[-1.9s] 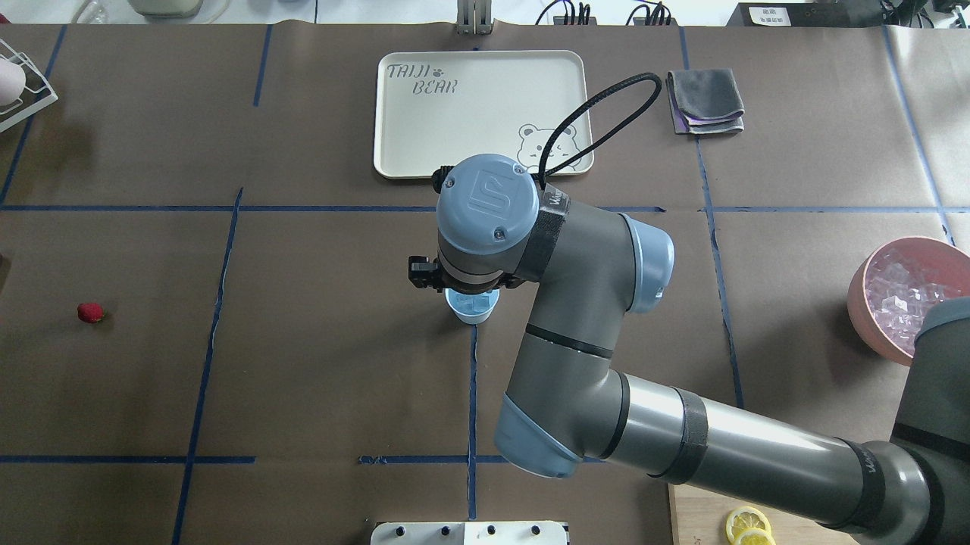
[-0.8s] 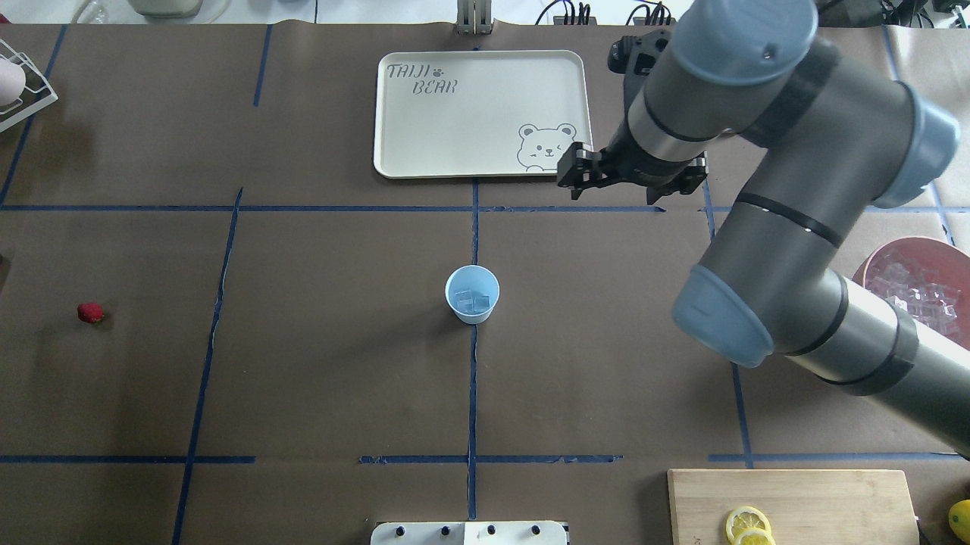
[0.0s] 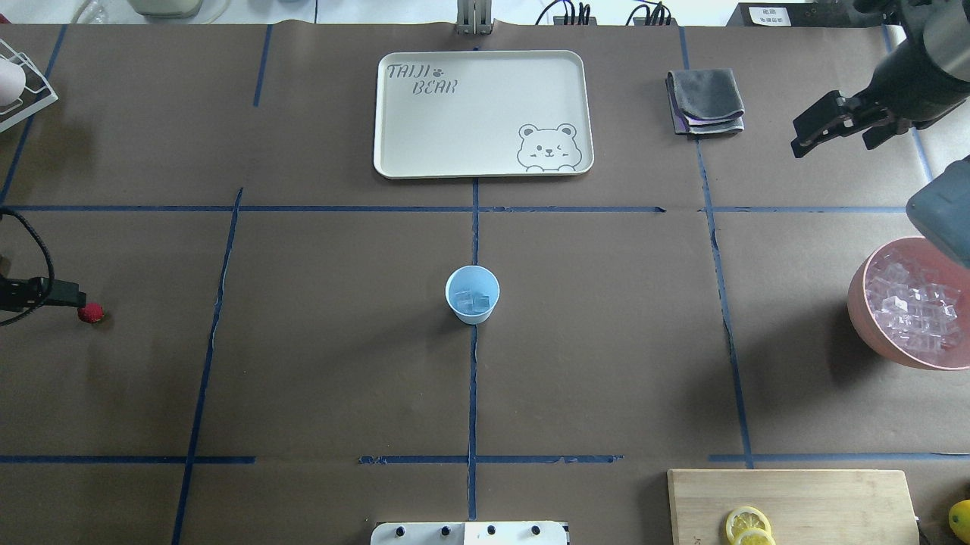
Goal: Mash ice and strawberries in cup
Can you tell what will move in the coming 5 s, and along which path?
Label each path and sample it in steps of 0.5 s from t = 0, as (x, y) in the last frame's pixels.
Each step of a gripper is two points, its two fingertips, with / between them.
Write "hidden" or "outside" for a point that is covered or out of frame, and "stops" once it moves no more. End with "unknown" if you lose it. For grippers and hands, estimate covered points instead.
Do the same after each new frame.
red strawberry: (91, 312) (91, 312) (91, 312) (91, 312) (91, 312) (91, 312) (91, 311) (100, 298) (164, 272) (285, 259) (383, 266)
robot's left gripper: (24, 303)/(82, 300) (57, 316)/(113, 312) (72, 312)/(125, 309) (72, 314)/(120, 310) (75, 314)/(117, 311) (78, 314)/(113, 312) (87, 312)/(105, 310) (89, 299)/(109, 297) (140, 263)/(161, 260) (284, 265)/(306, 259) (380, 268)/(401, 260)
robot's right gripper: (792, 152)/(859, 144) (827, 156)/(894, 148) (828, 156)/(896, 148) (828, 156)/(896, 148) (828, 157)/(895, 149) (828, 157)/(896, 149) (828, 157)/(895, 149) (830, 159)/(898, 151) (844, 168)/(911, 160) (922, 178)/outside outside

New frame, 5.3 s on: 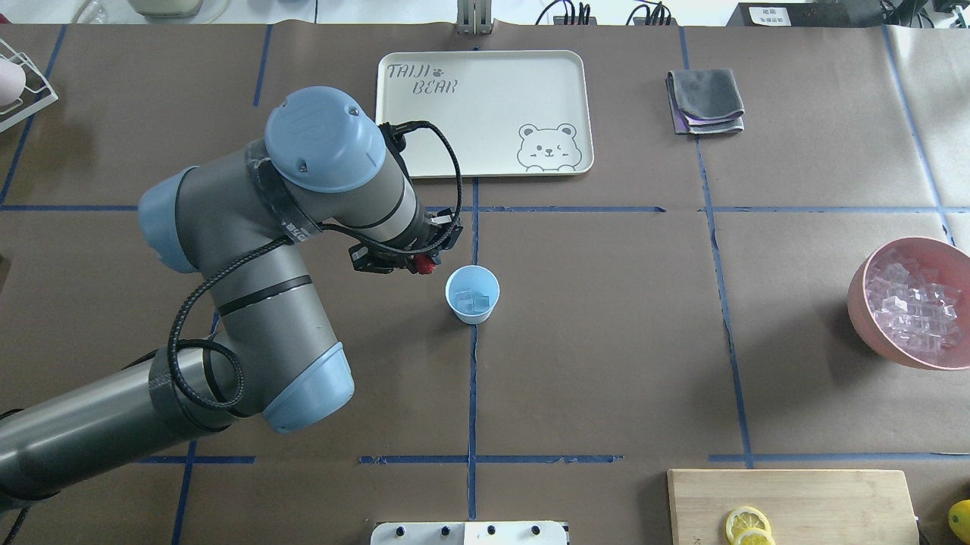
red strawberry: (423, 263) (451, 273) (465, 279) (466, 287) (465, 300) stops
robot's left gripper: (416, 267)/(436, 259) (451, 275)/(470, 267) (457, 282)/(476, 275) (449, 285)/(484, 272) (427, 278)/(486, 256) (352, 262)/(415, 249) (227, 256)/(294, 256) (75, 251)/(143, 260) outside/(43, 259) outside/(23, 267) outside/(7, 284)

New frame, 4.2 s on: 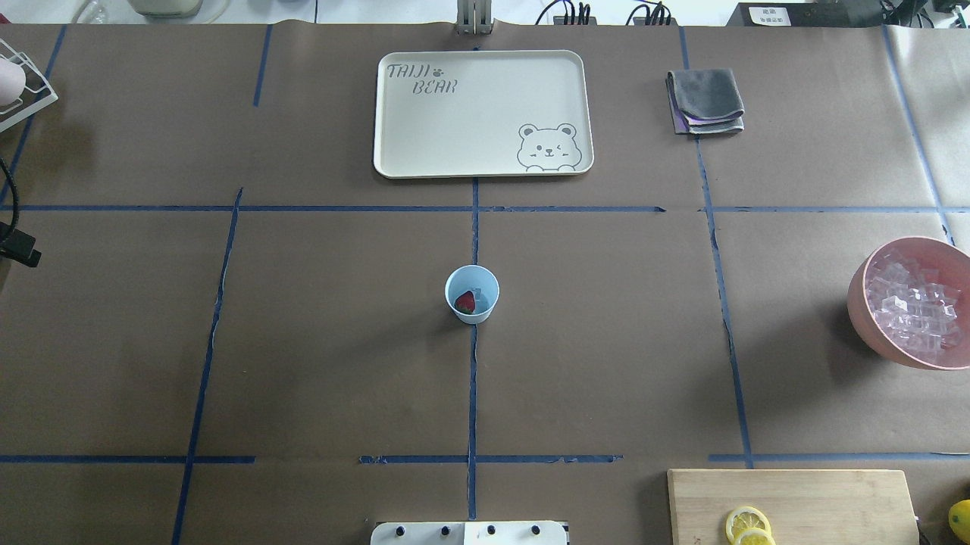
robot's left gripper: outside/(36, 262) outside/(16, 273) outside/(5, 287) outside/(9, 286) outside/(14, 282) outside/(16, 280) outside/(13, 282) outside/(10, 284) outside outside outside/(4, 144)

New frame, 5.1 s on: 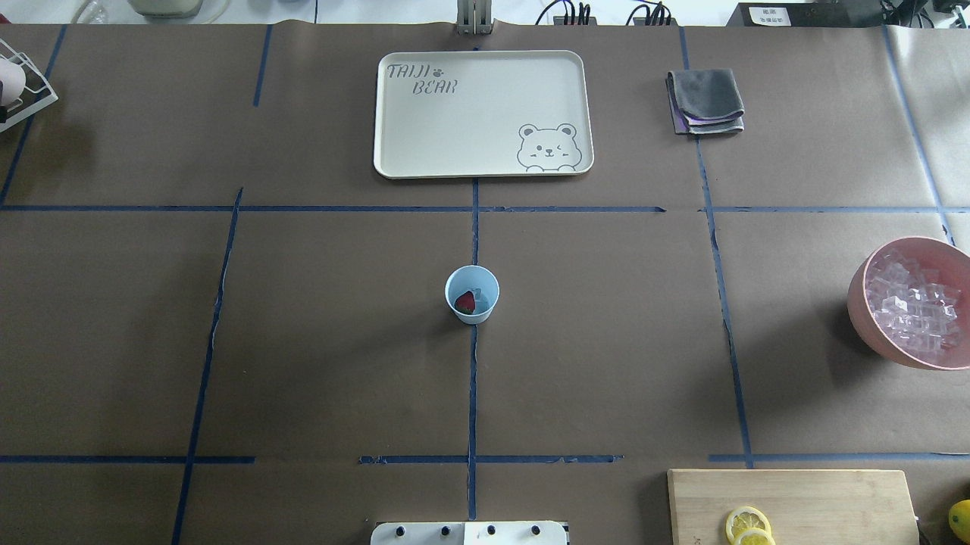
steel muddler with black tip: hidden hidden (234, 127) (338, 181) (390, 229) (417, 245) (439, 242) (451, 242) (464, 241) (470, 246) (470, 259)
robot's left gripper: outside/(9, 118) (94, 69)/(111, 72) (234, 77)/(250, 82) (336, 135)/(351, 142) (373, 194)/(390, 205) (413, 206)/(432, 218) (433, 195)/(451, 207) (448, 191)/(466, 203) (465, 197)/(482, 208) (466, 208)/(483, 220) (466, 222)/(483, 233)

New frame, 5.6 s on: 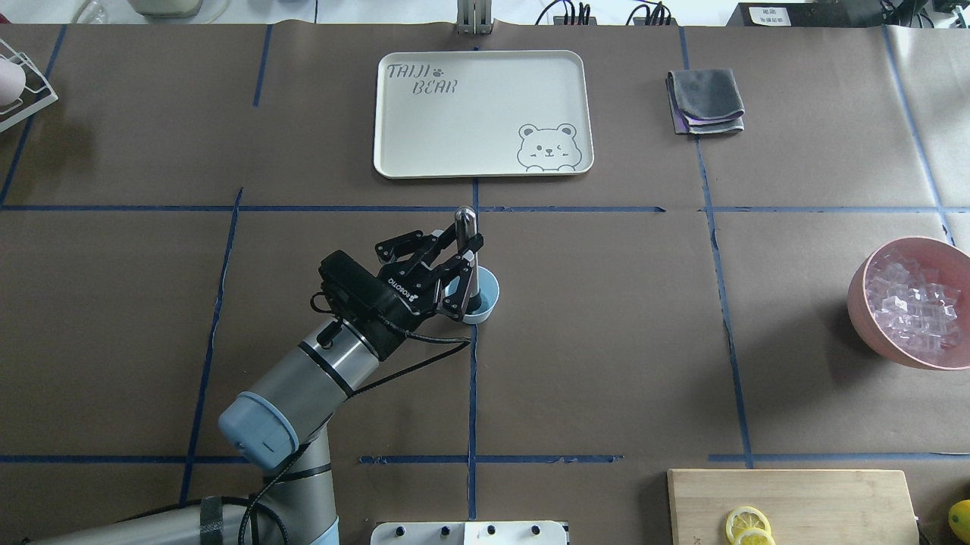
steel muddler with black tip: (470, 260) (470, 260) (469, 260) (467, 261) (466, 259) (468, 247) (462, 202) (394, 140) (255, 107) (113, 144) (37, 207)
robot's left gripper: (466, 225)/(482, 237) (465, 226)/(481, 237) (464, 227)/(480, 238) (464, 227)/(480, 239) (464, 229)/(480, 240) (467, 212)/(483, 224) (464, 162)/(482, 174) (393, 91)/(409, 98) (250, 53)/(265, 55) (119, 100)/(133, 100) (47, 172)/(62, 169)

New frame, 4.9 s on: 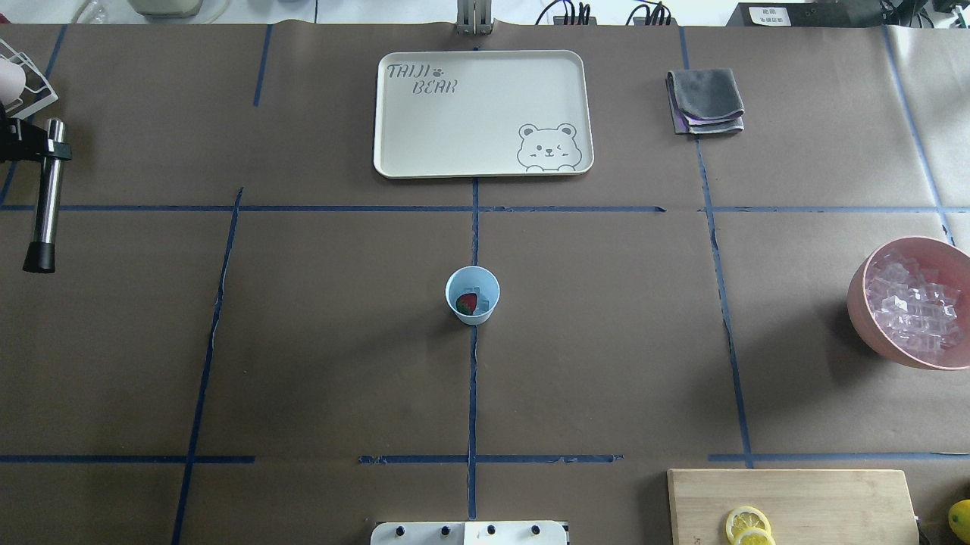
steel muddler with black tip: (47, 197) (9, 235) (2, 249) (0, 260) (0, 266) (1, 273) stops
robot's left gripper: (59, 157)/(73, 154) (19, 213)/(34, 212) outside/(12, 235) (3, 250)/(18, 250) (4, 258)/(20, 259) (0, 263)/(16, 264) outside/(25, 260) outside/(19, 254) outside outside outside

